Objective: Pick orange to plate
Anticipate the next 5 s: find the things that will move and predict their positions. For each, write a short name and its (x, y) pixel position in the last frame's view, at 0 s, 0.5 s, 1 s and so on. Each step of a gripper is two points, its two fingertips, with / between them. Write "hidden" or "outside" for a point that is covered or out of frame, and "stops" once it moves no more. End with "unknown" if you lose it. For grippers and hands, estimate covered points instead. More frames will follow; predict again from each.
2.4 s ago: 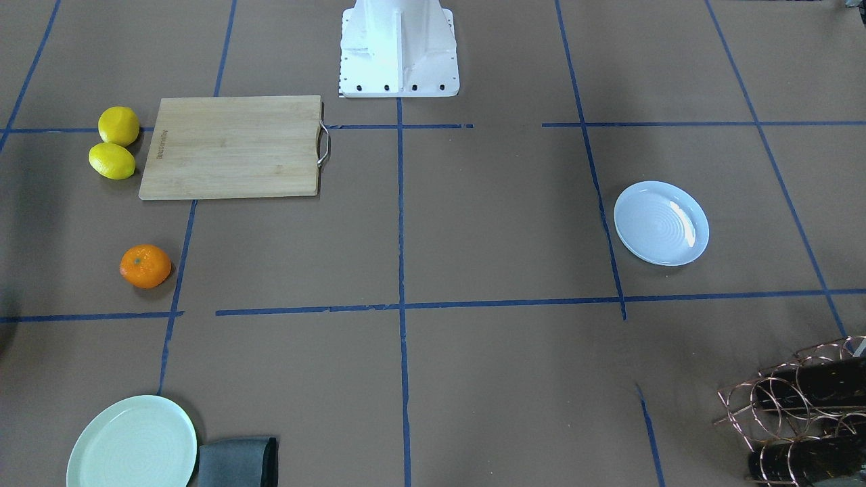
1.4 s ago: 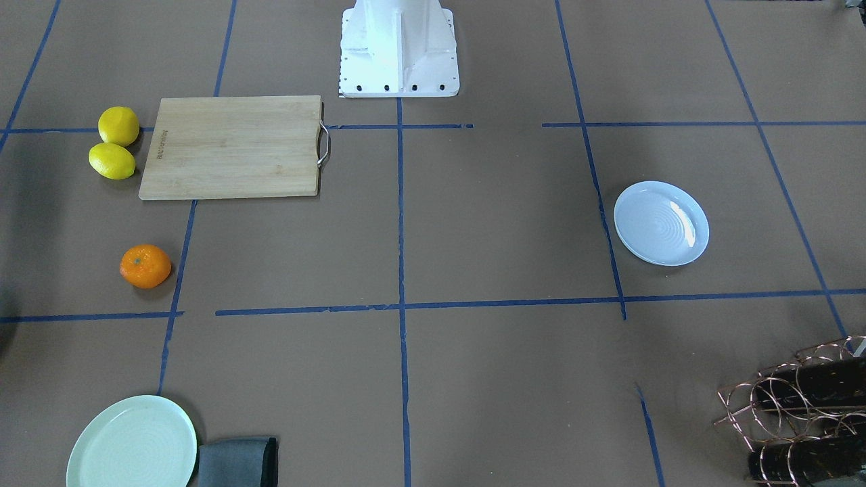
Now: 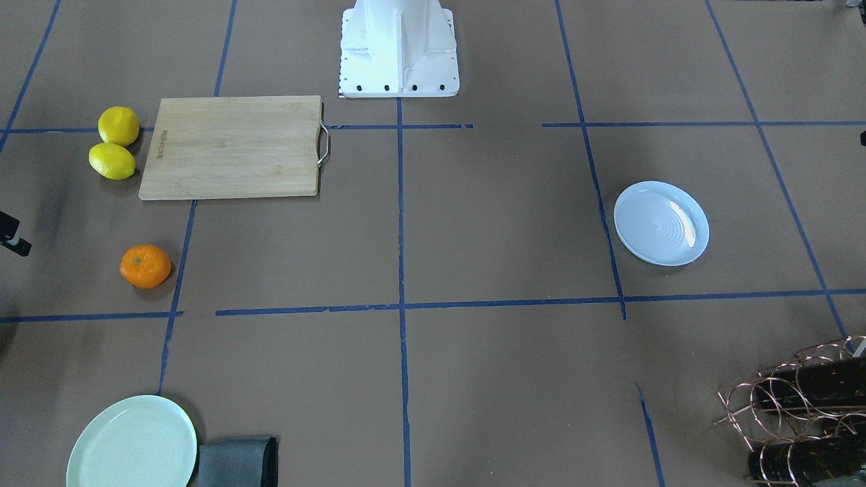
pale blue plate: (660, 223) (660, 223) (660, 223) (660, 223) (656, 220) (645, 213) (634, 206) (570, 208) (482, 214) (394, 220) (389, 223)
robot's left gripper: outside/(862, 143) (850, 188)/(798, 173) (785, 218)/(739, 211) (759, 226)/(718, 219) (733, 225)/(697, 217) (714, 225)/(690, 219) (690, 217)/(687, 216) (609, 211)/(608, 210) (468, 207)/(467, 207) (438, 219)/(437, 219) (439, 214)/(423, 211)
robot's right gripper: (26, 252)/outside (44, 246)/outside (44, 245)/outside (25, 242)/outside (12, 241)/outside (10, 239)/outside stops

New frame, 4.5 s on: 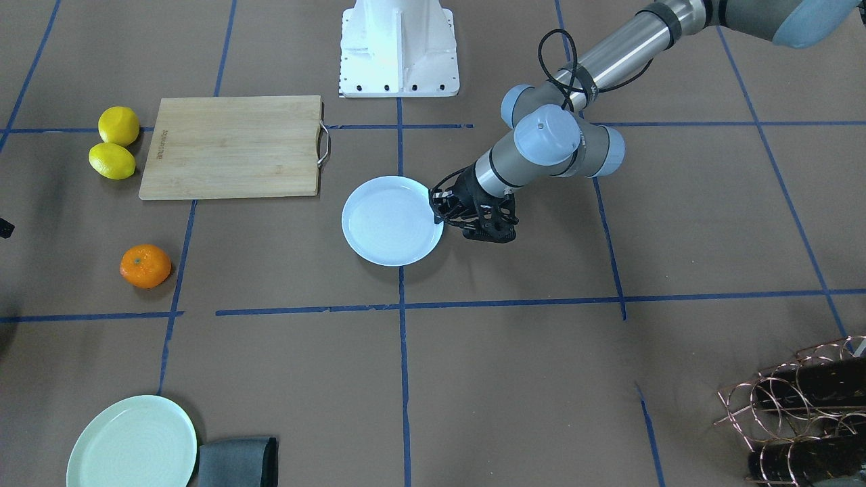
robot's left gripper: (438, 219)/(437, 219) (439, 214)/(423, 210) (469, 194)/(429, 182) (491, 179)/(452, 165) (492, 177)/(453, 165) (493, 178)/(454, 166) (492, 178)/(454, 167) (492, 179)/(453, 168) (492, 179)/(454, 168) (492, 178)/(453, 167) (489, 173)/(451, 161)
robot's right gripper: (8, 234)/outside (8, 234)/outside (44, 238)/outside (131, 253)/(82, 257) (170, 263)/(120, 266) (176, 266)/(125, 268) (166, 268)/(115, 270) (163, 268)/(112, 269) (167, 269)/(116, 270) (171, 269)/(123, 271) (174, 266)/(133, 268)

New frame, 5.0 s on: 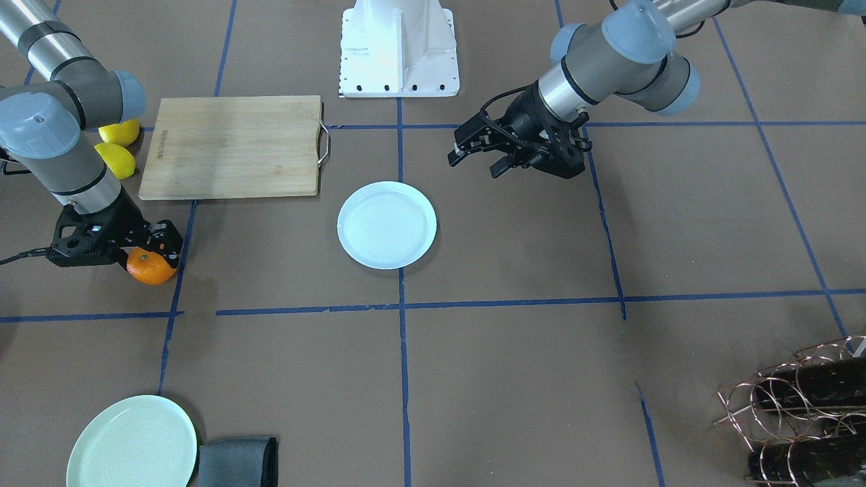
orange: (152, 264) (223, 245) (295, 227) (366, 208) (374, 214) (382, 220) stops
robot's left gripper: (490, 173)/(451, 162) (508, 147)/(470, 129) (613, 119)/(583, 93) (643, 130)/(617, 104) (642, 137)/(615, 112) (641, 137)/(616, 112) (643, 140)/(617, 116) (653, 174)/(625, 155) (680, 208)/(643, 191) (814, 227)/(759, 208) outside/(830, 187)
robot's right gripper: (174, 266)/(132, 268) (202, 252)/(160, 255) (332, 223)/(293, 223) (388, 216)/(350, 213) (398, 226)/(362, 223) (404, 229)/(367, 226) (397, 218)/(351, 215) (321, 191)/(271, 192) (193, 202)/(135, 206) (44, 217)/outside outside

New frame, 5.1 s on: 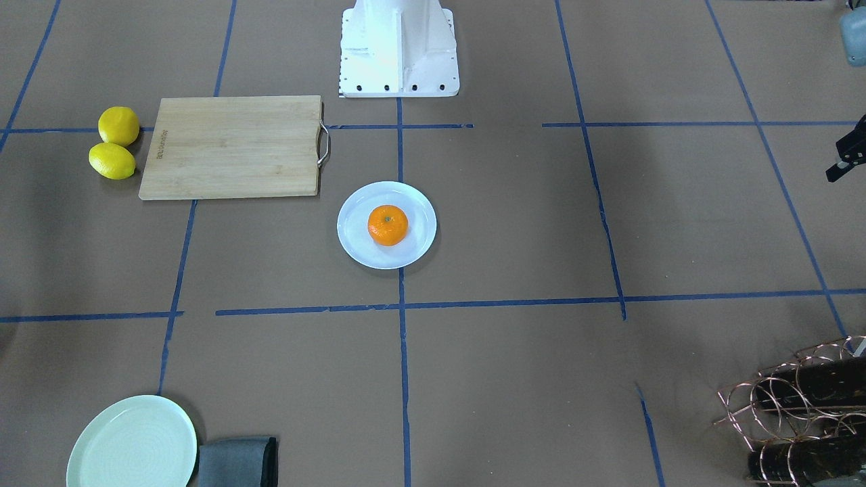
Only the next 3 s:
robot's left gripper: outside/(831, 179) outside/(837, 160) outside/(836, 155) outside/(835, 153) outside/(836, 155) outside/(839, 151) outside

